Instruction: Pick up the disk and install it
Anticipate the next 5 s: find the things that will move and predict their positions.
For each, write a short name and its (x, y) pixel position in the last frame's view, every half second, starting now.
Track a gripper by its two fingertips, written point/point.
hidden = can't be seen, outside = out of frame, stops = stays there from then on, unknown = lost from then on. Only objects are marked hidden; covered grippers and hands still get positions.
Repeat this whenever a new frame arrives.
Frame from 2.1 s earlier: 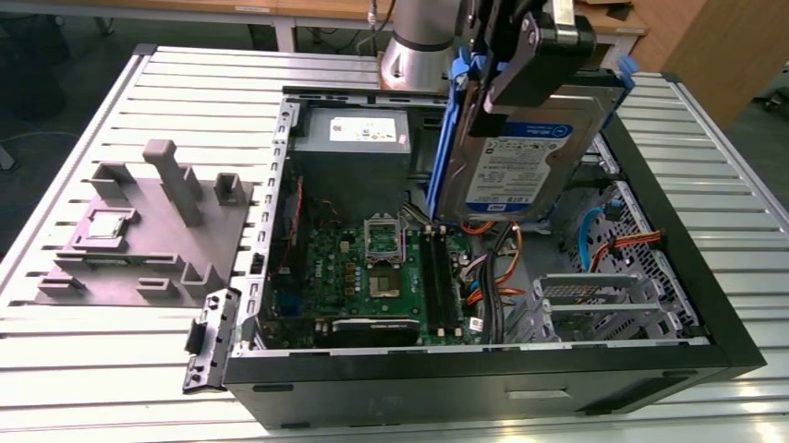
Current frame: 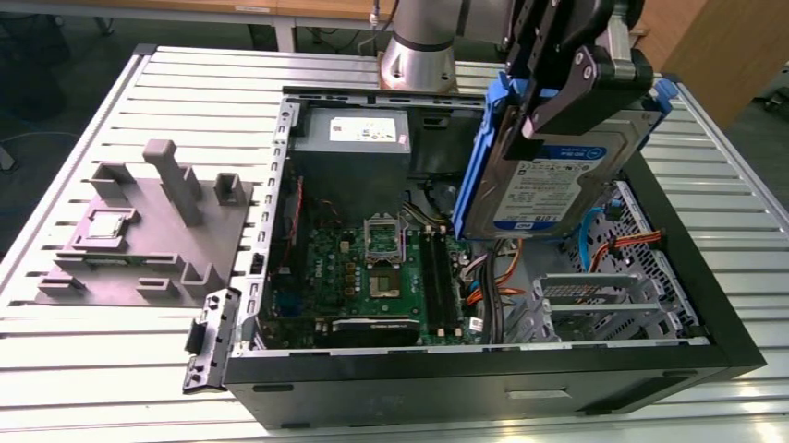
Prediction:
hard drive in blue caddy: (546, 171) (550, 172) (554, 174) (557, 175) (560, 176) (561, 176) (561, 176) (565, 179) (576, 187) (585, 197) (596, 202)
gripper: (506, 125)/(514, 152) (507, 126)/(515, 153) (507, 127)/(515, 155) (515, 130)/(524, 158) (520, 132)/(529, 159) (521, 132)/(530, 159) (521, 132)/(530, 159) (523, 135)/(532, 162) (535, 143)/(545, 170) (543, 156)/(553, 184) (559, 160)/(569, 188)

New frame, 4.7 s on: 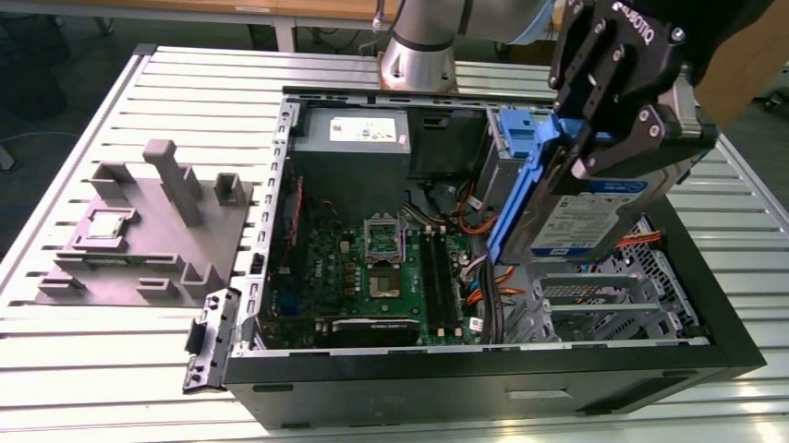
hard drive in blue caddy: (588, 201) (601, 202) (614, 204) (624, 206) (632, 211) (638, 219) (641, 226) (642, 232) (642, 237) stops
gripper: (549, 158)/(559, 186) (564, 160)/(575, 189) (581, 162)/(593, 190) (596, 163)/(608, 191) (603, 168)/(616, 196) (609, 177)/(622, 205) (612, 184)/(626, 213) (613, 191)/(627, 220) (616, 195)/(630, 225) (617, 199)/(631, 229) (616, 203)/(630, 232)

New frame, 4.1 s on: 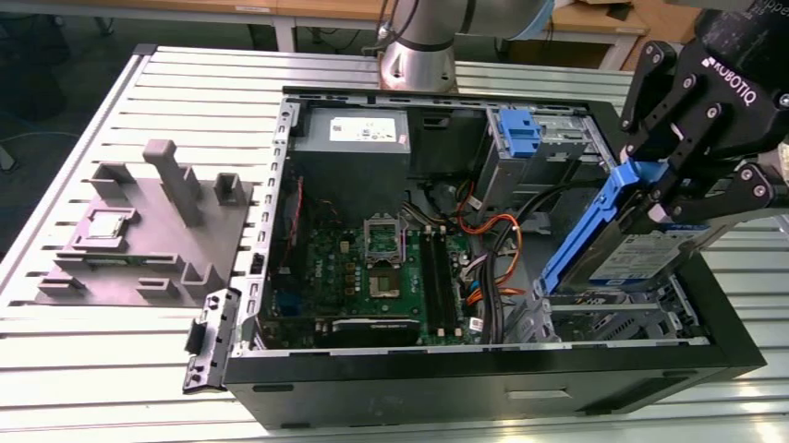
hard drive in blue caddy: (642, 237) (642, 239) (641, 241) (641, 243) (640, 244) (640, 245) (640, 245) (605, 287) (577, 321) stops
gripper: (616, 196)/(631, 225) (617, 200)/(631, 230) (616, 203)/(630, 233) (615, 205)/(628, 234) (614, 205)/(627, 235) (613, 206)/(627, 235) (613, 206)/(627, 235) (611, 202)/(629, 240) (606, 209)/(626, 253) (602, 218)/(620, 262) (599, 233)/(610, 261)

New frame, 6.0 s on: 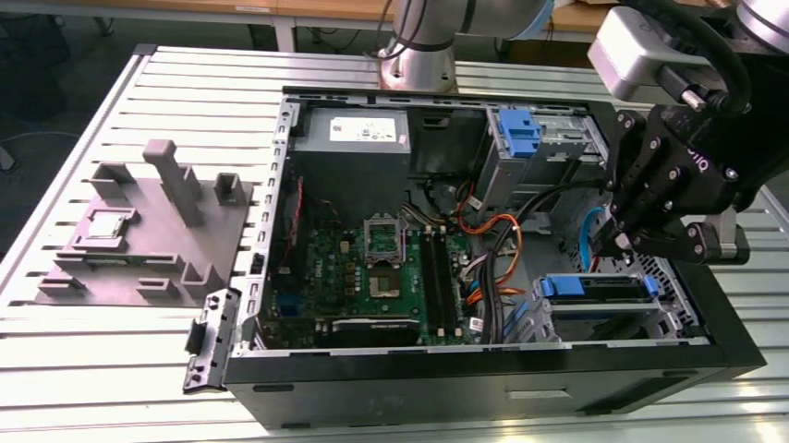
gripper: (603, 249)/(603, 249) (602, 249)/(603, 249) (600, 251)/(600, 252) (600, 255)/(600, 255) (598, 260)/(598, 260) (595, 265)/(595, 265) (595, 265)/(595, 265) (595, 265)/(595, 265) (596, 265)/(596, 266) (598, 266)/(598, 266) (607, 265)/(607, 266)

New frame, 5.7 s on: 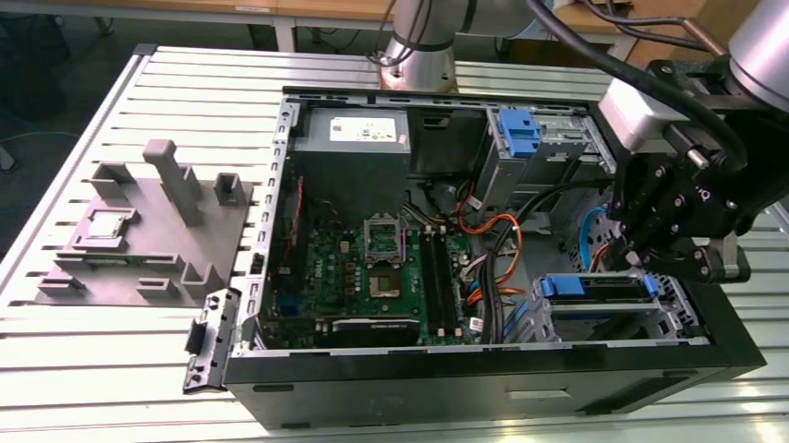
gripper: (614, 264)/(614, 264) (614, 261)/(614, 261) (614, 257)/(614, 257) (614, 254)/(615, 254) (614, 253)/(614, 254) (614, 253)/(614, 254) (614, 254)/(614, 254) (622, 253)/(622, 253) (629, 249)/(630, 249) (637, 244)/(637, 244) (645, 242)/(645, 243)

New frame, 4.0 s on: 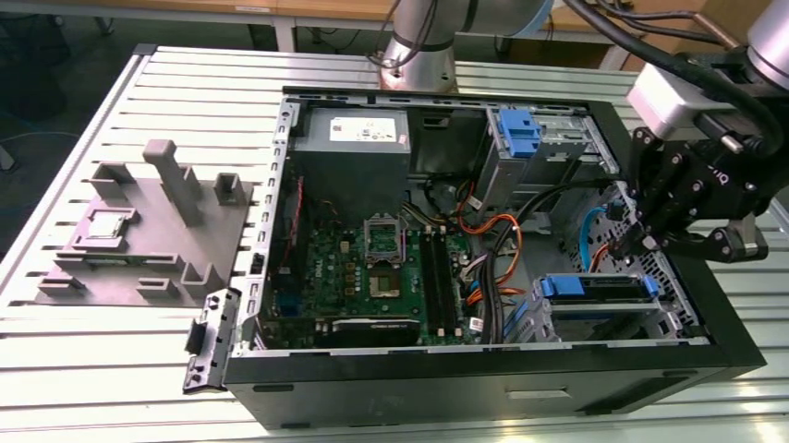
gripper: (629, 249)/(630, 249) (637, 244)/(637, 244) (645, 242)/(645, 243) (649, 244)/(649, 244) (652, 246)/(652, 246) (653, 243)/(653, 243) stops

